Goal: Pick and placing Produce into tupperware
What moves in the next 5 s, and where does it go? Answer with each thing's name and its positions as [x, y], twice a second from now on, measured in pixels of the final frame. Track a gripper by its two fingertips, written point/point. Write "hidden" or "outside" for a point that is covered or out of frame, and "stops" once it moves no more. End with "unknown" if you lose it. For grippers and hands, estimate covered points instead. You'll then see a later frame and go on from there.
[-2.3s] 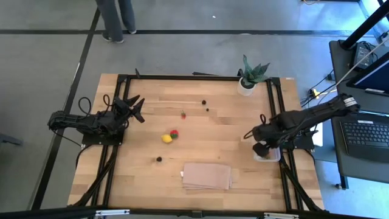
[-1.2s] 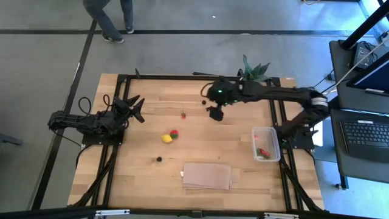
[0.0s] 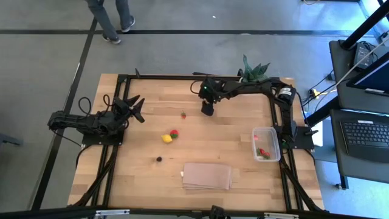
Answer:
robot's right gripper: [203, 106]/[205, 99] [202, 108]/[205, 101] [202, 104]/[203, 101] [206, 107]/[207, 104] [229, 115]/[231, 112] [260, 133]/[263, 131] [260, 143]/[264, 141] [260, 145]/[265, 143] [251, 148]/[260, 145] [227, 128]/[233, 124] [208, 115]/[215, 110]

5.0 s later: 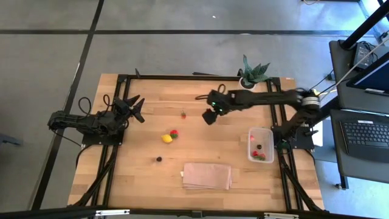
robot's right gripper: [208, 115]/[215, 110] [203, 113]/[209, 107] [204, 112]/[211, 108] [205, 113]/[210, 109] [206, 112]/[208, 110] [212, 115]/[213, 114] [251, 127]/[253, 126] [259, 142]/[261, 141] [258, 147]/[260, 146] [255, 150]/[262, 146] [257, 142]/[268, 135]

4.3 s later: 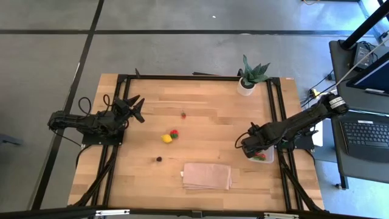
robot's left gripper: [140, 96]/[144, 99] [141, 96]/[145, 99] [142, 97]/[146, 100] [145, 99]/[150, 106] [148, 102]/[151, 109] [148, 103]/[152, 109] [149, 101]/[152, 107] [160, 98]/[165, 104] [175, 103]/[182, 107] [179, 111]/[186, 114] [179, 116]/[186, 119]
robot's right gripper: [257, 149]/[261, 147] [258, 150]/[269, 144] [237, 116]/[248, 109] [224, 114]/[234, 107] [215, 108]/[223, 101] [212, 102]/[217, 93] [223, 102]/[228, 94] [231, 96]/[236, 88] [231, 99]/[235, 90] [231, 99]/[234, 90] [231, 95]/[235, 85]

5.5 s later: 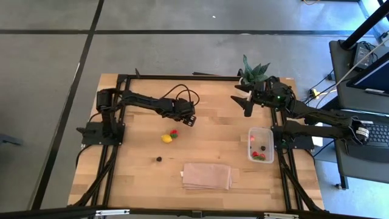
robot's left gripper: [180, 115]/[187, 118] [181, 115]/[188, 118] [182, 116]/[186, 117] [189, 118]/[191, 120] [209, 113]/[210, 113] [210, 111]/[211, 112] [198, 83]/[199, 85] [165, 76]/[165, 76] [155, 88]/[155, 89] [155, 91]/[156, 92] [155, 91]/[156, 93]
robot's right gripper: [231, 96]/[235, 86] [231, 97]/[235, 87] [231, 97]/[235, 87] [232, 96]/[235, 86] [237, 92]/[241, 83] [236, 95]/[241, 86] [225, 99]/[227, 88] [209, 102]/[210, 91] [207, 109]/[208, 98] [208, 120]/[208, 109] [207, 122]/[207, 112]

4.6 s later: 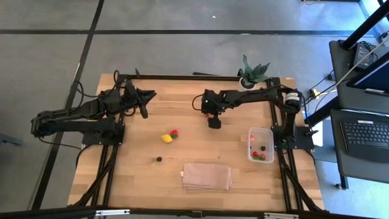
small red strawberry: [207, 114] hidden hidden hidden hidden hidden hidden hidden hidden hidden [253, 147]
robot's left gripper: [155, 91]/[156, 93] [155, 91]/[156, 93] [155, 91]/[156, 93] [155, 92]/[156, 92] [155, 92]/[155, 92] [152, 85]/[153, 86] [152, 84]/[153, 86] [152, 84]/[153, 86] [152, 84]/[153, 86] [151, 83]/[153, 85] [152, 81]/[156, 89]
robot's right gripper: [208, 121]/[208, 111] [206, 122]/[207, 112] [207, 119]/[207, 115] [206, 113]/[206, 109] [237, 105]/[240, 102] [258, 129]/[262, 128] [253, 147]/[256, 145] [253, 148]/[258, 145] [255, 152]/[261, 149] [245, 130]/[251, 125] [230, 92]/[236, 86]

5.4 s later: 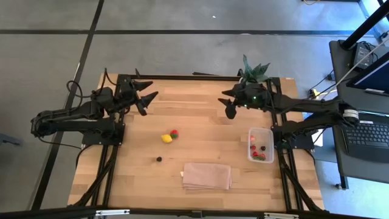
yellow lemon: [167, 139] [167, 139] [167, 139] hidden hidden hidden [164, 141] [162, 141] [158, 137] [156, 135] [156, 133]
robot's left gripper: [153, 82]/[158, 91] [154, 83]/[159, 92] [172, 102]/[174, 112] [173, 115]/[175, 125] [174, 124]/[173, 134] [175, 127]/[176, 137] [175, 131]/[176, 139] [174, 131]/[175, 140] stops
robot's right gripper: [218, 100]/[222, 94] [219, 96]/[223, 90] [220, 93]/[224, 87] [221, 91]/[225, 84] [222, 92]/[226, 85] [223, 95]/[226, 88] stops

